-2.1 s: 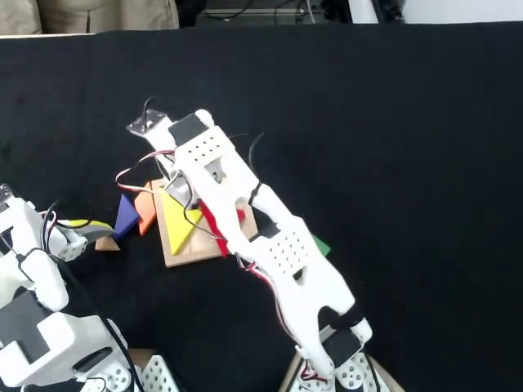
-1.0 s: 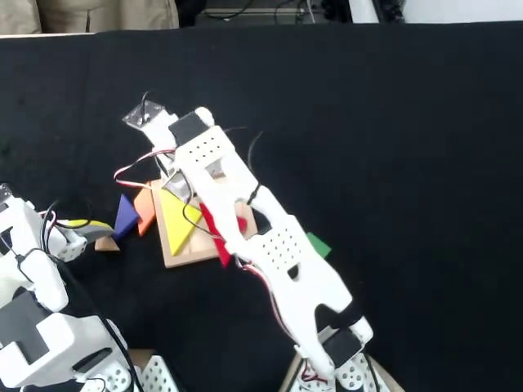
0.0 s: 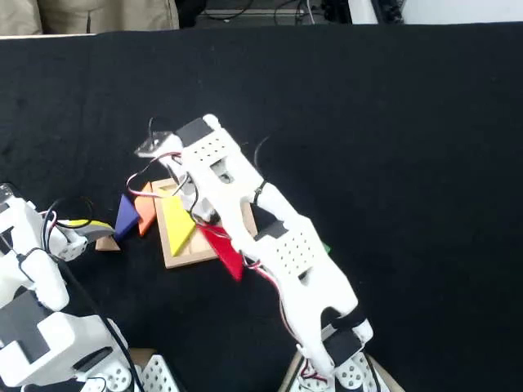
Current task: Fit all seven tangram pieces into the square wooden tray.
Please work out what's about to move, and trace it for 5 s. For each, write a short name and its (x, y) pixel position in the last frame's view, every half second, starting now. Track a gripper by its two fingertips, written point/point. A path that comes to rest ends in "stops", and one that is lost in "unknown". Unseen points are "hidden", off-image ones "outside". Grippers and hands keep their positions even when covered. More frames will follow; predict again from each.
red triangle: (229, 243) (228, 239) (227, 235) (226, 230) (226, 230) (226, 230) (213, 235) (226, 237) stops
yellow triangle: (178, 219) (178, 219) (178, 219) (178, 219) (178, 219) (178, 219) (178, 219) (197, 216) stops
square wooden tray: (206, 215) (206, 215) (206, 215) (206, 215) (206, 215) (206, 215) (205, 216) (224, 216) stops
left gripper: (114, 229)/(113, 234) (114, 229)/(113, 234) (114, 229)/(113, 234) (114, 229)/(113, 234) (114, 229)/(113, 234) (114, 229)/(113, 234) (114, 229)/(113, 234) (114, 229)/(113, 234) (116, 234)/(114, 238) (118, 220)/(115, 225) (115, 213)/(112, 218)
right gripper: (210, 225)/(233, 221) (216, 227)/(238, 221) (222, 229)/(242, 220) (228, 231)/(247, 220) (240, 215)/(257, 210) (245, 216)/(260, 211) (226, 214)/(241, 210) (257, 220)/(267, 214) (283, 187)/(295, 183) (289, 199)/(300, 195) (268, 217)/(279, 212)

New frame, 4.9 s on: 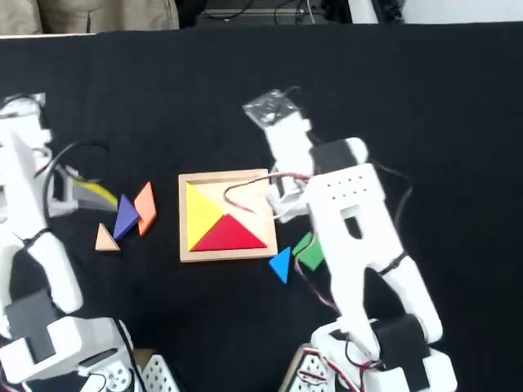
orange parallelogram: (145, 208) (145, 208) (145, 208) (148, 208) (157, 205) (164, 202) (187, 180) (243, 202) (250, 212) (244, 215) (245, 213)
left gripper: (119, 205)/(115, 211) (101, 244)/(100, 248) (90, 255)/(88, 259) (87, 256)/(84, 261) stops
right gripper: (290, 217)/(300, 214) (180, 215)/(194, 203) (139, 214)/(165, 200) (134, 215)/(162, 202) (146, 212)/(168, 201) (155, 208)/(173, 197) (177, 187)/(196, 176) (233, 207)/(253, 197) (240, 216)/(260, 206) (234, 218)/(254, 208) (235, 216)/(255, 206)

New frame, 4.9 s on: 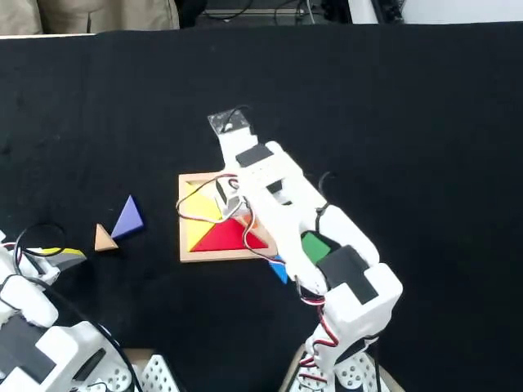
orange parallelogram: (244, 214) (250, 207) (253, 209) (253, 216) (253, 221) stops
purple triangle: (127, 220) (127, 220) (127, 220) (127, 220) (127, 220) (127, 220) (127, 220) hidden (163, 221) stops
left gripper: (87, 256)/(84, 261) (87, 256)/(84, 261) (87, 256)/(84, 261) (87, 256)/(84, 261) (87, 256)/(85, 261) (90, 256)/(87, 261) (41, 289)/(38, 294) (45, 302)/(43, 306) (76, 262)/(73, 267) (138, 231)/(134, 235) (180, 220)/(175, 223)
right gripper: (234, 217)/(254, 207) (240, 209)/(261, 201) (243, 207)/(264, 199) (242, 208)/(262, 200) (237, 206)/(258, 197) (223, 189)/(244, 180) (163, 220)/(179, 202) (119, 238)/(139, 209) (143, 227)/(160, 203) (218, 156)/(237, 142) (293, 129)/(313, 122)

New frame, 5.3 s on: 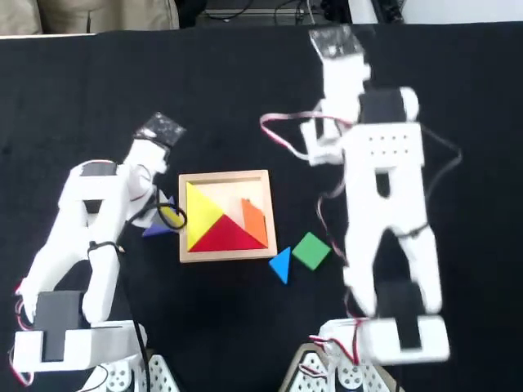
purple triangle: (164, 220) (164, 220) (164, 220) (145, 212) (128, 208) hidden (130, 208) (130, 208) (129, 207) (127, 204) (126, 197)
left gripper: (181, 225)/(176, 228) (173, 227)/(168, 231) (185, 220)/(177, 225) (165, 216)/(161, 222) (150, 211)/(145, 217) (147, 234)/(140, 237) (144, 224)/(129, 221) (147, 221)/(115, 206) (148, 218)/(113, 203) (146, 215)/(113, 202) (147, 204)/(122, 196)
right gripper: (328, 163)/(347, 159) (325, 214)/(342, 212) (324, 217)/(341, 215) stops

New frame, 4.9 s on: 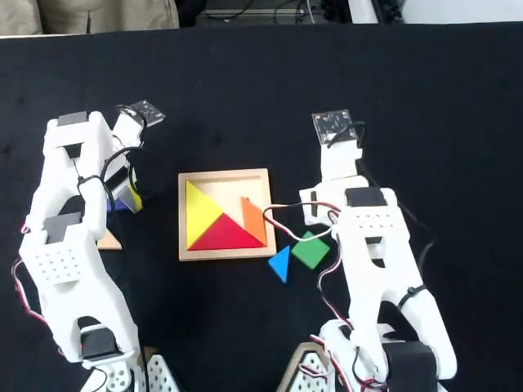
purple triangle: (121, 201) (147, 183) (222, 188) (252, 189) (251, 188) (251, 187) (250, 187) (249, 187) hidden hidden hidden
left gripper: (141, 208)/(116, 201) (169, 187)/(145, 176) (221, 177)/(229, 178) (240, 179)/(261, 179) (237, 188)/(257, 179) (226, 195)/(240, 180) (183, 196)/(171, 188) (126, 204)/(104, 198) (11, 241)/(45, 219) (7, 243)/(47, 229) (4, 229)/(39, 209)
right gripper: (324, 221)/(340, 219) (324, 221)/(340, 219) (359, 218)/(376, 219) (372, 217)/(388, 219) (369, 217)/(385, 219) (360, 217)/(377, 218) (332, 217)/(348, 214) (298, 216)/(314, 210) (244, 213)/(258, 204) (240, 216)/(255, 207) (248, 210)/(263, 201)

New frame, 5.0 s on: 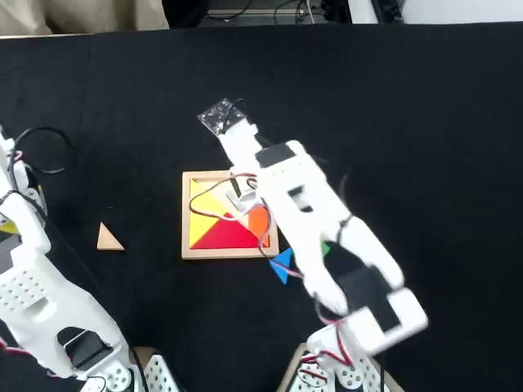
small tan triangle: (108, 240) (108, 240) (108, 240) hidden hidden hidden (108, 240) (110, 240) (111, 240) (121, 216) (168, 188)
left gripper: (4, 229)/(39, 209) (43, 221)/(47, 224) (84, 247)/(83, 259) (98, 254)/(117, 247) (97, 260)/(119, 239) (96, 266)/(121, 232) (96, 267)/(122, 228) (98, 261)/(119, 229) (99, 254)/(117, 231) (118, 216)/(123, 212) (179, 176)/(167, 190)
right gripper: (248, 210)/(263, 201) (290, 223)/(306, 216) (304, 229)/(320, 223) (304, 230)/(320, 225) (304, 231)/(320, 225) (304, 232)/(320, 226) (304, 232)/(320, 226) (304, 232)/(320, 226) (304, 232)/(320, 226) (304, 232)/(320, 226) (319, 226)/(335, 223)

